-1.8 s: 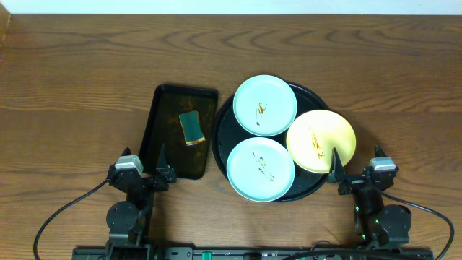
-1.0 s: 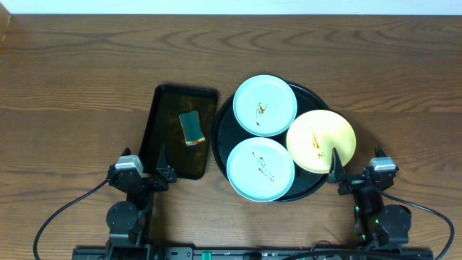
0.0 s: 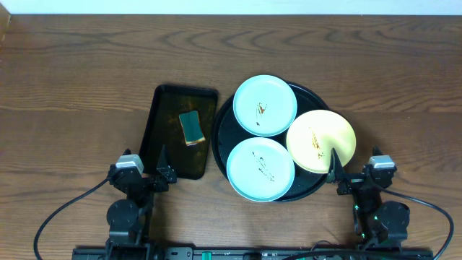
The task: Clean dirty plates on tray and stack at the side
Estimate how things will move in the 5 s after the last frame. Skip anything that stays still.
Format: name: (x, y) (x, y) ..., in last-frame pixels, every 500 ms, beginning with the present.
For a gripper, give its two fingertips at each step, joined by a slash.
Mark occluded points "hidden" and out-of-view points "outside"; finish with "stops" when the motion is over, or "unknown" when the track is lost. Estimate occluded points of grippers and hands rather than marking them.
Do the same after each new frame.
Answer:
robot's left gripper: (128, 151)/(163, 147) (128, 151)/(163, 146) (134, 141)/(169, 137) (143, 115)/(176, 111) (166, 126)/(194, 123) (183, 128)/(204, 126) (185, 128)/(198, 126) (190, 127)/(191, 127) (185, 126)/(187, 126) stops
robot's right gripper: (334, 150)/(372, 148) (333, 144)/(371, 145) (329, 132)/(365, 132) (333, 129)/(370, 131) (333, 130)/(369, 133) (333, 131)/(369, 133) (333, 131)/(369, 133) (334, 132)/(369, 134) (348, 127)/(374, 130) (343, 131)/(366, 135) (340, 139)/(349, 140)

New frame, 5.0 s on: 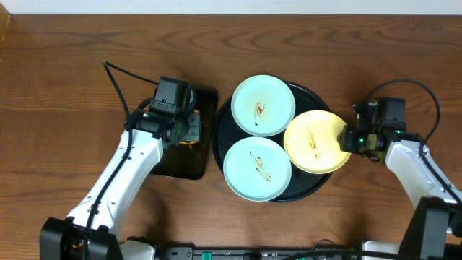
green and orange sponge: (187, 126) (187, 126) (189, 127) (230, 131) (270, 135) (299, 141) (311, 150) (319, 154) (314, 140) (312, 131) (312, 131)
robot's left gripper: (186, 126)/(187, 126) (187, 126)/(188, 126) (188, 126)/(189, 126) (232, 108)/(233, 108) (264, 113)/(266, 113) (288, 147)/(289, 147) (311, 140)/(312, 141) (316, 157)/(317, 158) (307, 141)/(309, 143) (306, 130)/(307, 131) (309, 126)/(310, 127)
robot's right gripper: (340, 139)/(349, 140) (343, 141)/(343, 141) (343, 141)/(343, 141) (343, 141)/(343, 141) (343, 141)/(343, 141) (342, 142)/(342, 142) (342, 142)/(342, 142) (342, 143)/(342, 143) (343, 147)/(343, 147) stops

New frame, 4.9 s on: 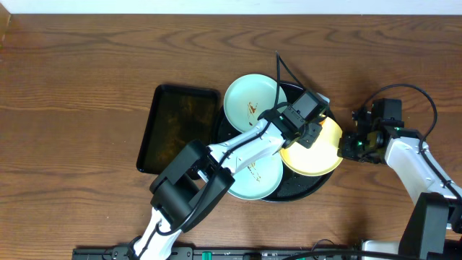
green and orange sponge: (313, 130) (305, 138) (297, 137) (255, 125) (210, 119) (174, 116) (169, 116) stops
yellow plate: (311, 144) (311, 147) (312, 147) (312, 147) (318, 137) (328, 123) (329, 114) (329, 106) (340, 110) (394, 115) (393, 118)
robot's left gripper: (309, 126)/(310, 127) (303, 137)/(304, 137) (296, 130)/(297, 131) (254, 124)/(255, 124) (193, 111)/(195, 111) (165, 110)/(167, 110) stops
robot's right gripper: (343, 150)/(343, 150) (343, 150)/(343, 150) (342, 150)/(351, 152) (344, 147)/(348, 148) (343, 148)/(343, 148) (365, 122)/(365, 122) (353, 111)/(353, 111) (356, 109)/(356, 109) (366, 111)/(366, 111) (431, 133)/(431, 133) (418, 132)/(421, 137)

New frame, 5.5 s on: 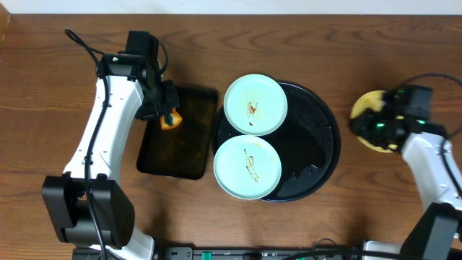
green and orange sponge: (169, 116) (169, 116) (173, 117) (178, 123) (180, 135) (179, 140) (181, 133) (181, 110) (180, 91) (178, 80) (178, 80)
light blue plate with brown streaks: (248, 167) (248, 167) (260, 160) (276, 154) (287, 152) stops
light blue plate with red stain: (256, 104) (256, 104) (259, 99) (262, 95) stops
robot's left gripper: (164, 110)/(166, 110) (164, 110)/(166, 110) (165, 112)/(166, 111) (176, 113)/(177, 113) (179, 135)/(180, 135) (178, 138)/(180, 138) (178, 125)/(179, 125) (176, 108)/(177, 108) (174, 85)/(175, 85) (171, 81)/(173, 81) (171, 81)/(173, 81)
robot's right gripper: (353, 123)/(360, 128) (283, 153)/(293, 152) (280, 160)/(280, 160) (316, 150)/(316, 150) (320, 151)/(320, 151) stops

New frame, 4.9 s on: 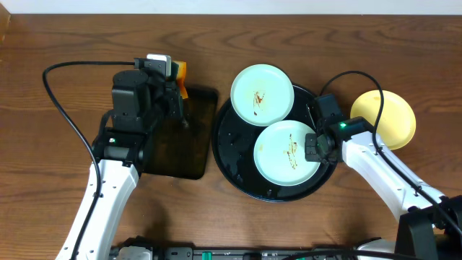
green and orange sponge: (178, 80) (178, 81) (176, 102) (186, 121) (230, 123) (278, 151) (287, 163) (285, 167) (286, 172) (288, 178) (280, 169)
light blue plate with brown streaks: (287, 152) (287, 152) (287, 153) (287, 153) (285, 154) (281, 157) (278, 160) (277, 165) stops
robot's left gripper: (171, 81)/(173, 81) (171, 81)/(173, 81) (169, 98)/(171, 99) (174, 124)/(175, 124) (220, 122)/(221, 122) (284, 150)/(285, 151) (289, 160)/(290, 160) (288, 164)/(289, 164) (272, 157)/(273, 157) (287, 171)/(288, 172) (278, 164)/(279, 164)
robot's right gripper: (321, 152)/(321, 152) (321, 152)/(321, 152) (321, 152)/(321, 152) (321, 152)/(321, 152) (319, 153)/(319, 153) (312, 155)/(312, 155) (310, 157)/(310, 157) (308, 170)/(308, 170) stops

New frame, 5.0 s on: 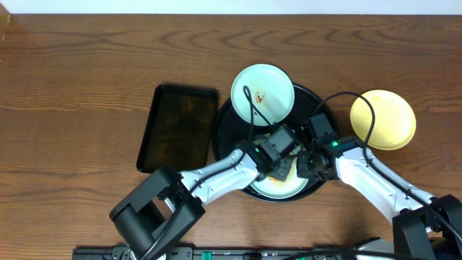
green and orange sponge: (280, 169) (255, 149) (220, 147) (187, 136) (173, 132) stops
light blue plate with brown streaks: (277, 165) (276, 165) (276, 165) (277, 164) (278, 164) (278, 164) (278, 162) (279, 158) (282, 155) stops
robot's left gripper: (278, 164)/(279, 164) (251, 147)/(252, 147) (214, 142)/(215, 142) (176, 129)/(177, 129) (168, 128)/(170, 128) stops
robot's right gripper: (309, 171)/(309, 171) (307, 171)/(309, 171) (304, 171)/(309, 171) (308, 166)/(308, 166) (324, 139)/(324, 139) (308, 153)/(313, 153) (307, 156)/(307, 156) (315, 141)/(315, 141) (319, 138)/(323, 137) (314, 146)/(322, 147) (312, 156)/(312, 156)

